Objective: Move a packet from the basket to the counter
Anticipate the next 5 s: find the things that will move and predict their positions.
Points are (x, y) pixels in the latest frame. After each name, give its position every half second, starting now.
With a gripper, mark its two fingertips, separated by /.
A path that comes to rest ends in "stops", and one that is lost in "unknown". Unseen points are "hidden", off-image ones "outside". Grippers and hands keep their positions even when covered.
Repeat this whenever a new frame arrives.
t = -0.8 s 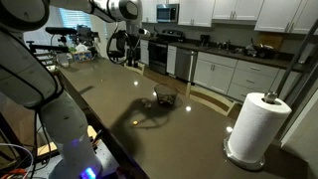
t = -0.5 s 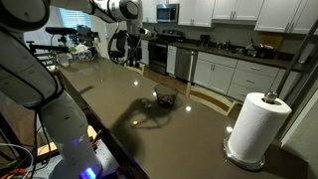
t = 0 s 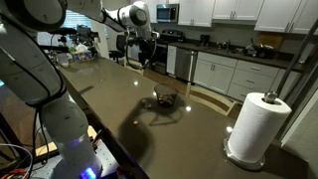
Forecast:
small snack packet: (164, 99) (164, 99) (164, 99) (164, 99) (164, 99) (163, 99) (163, 98) (162, 92) (162, 84) (171, 92) (181, 101)
black robot gripper: (141, 67)/(151, 66) (153, 74)/(164, 74) (155, 82)/(166, 82) (157, 90)/(167, 91) (160, 98)/(168, 100) (161, 98)/(165, 100) (161, 97)/(164, 98) (160, 91)/(163, 92) (160, 83)/(163, 83) (169, 91)/(172, 91) (179, 101)/(182, 100)

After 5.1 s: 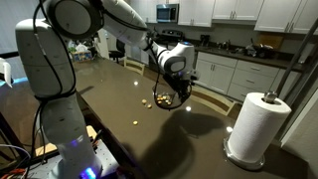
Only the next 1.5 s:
small snack packet: (182, 102) (181, 109) (180, 111) (180, 112)
black robot gripper: (181, 102)/(184, 101) (179, 109)/(182, 108) (178, 110)/(183, 109) (176, 107)/(183, 103)

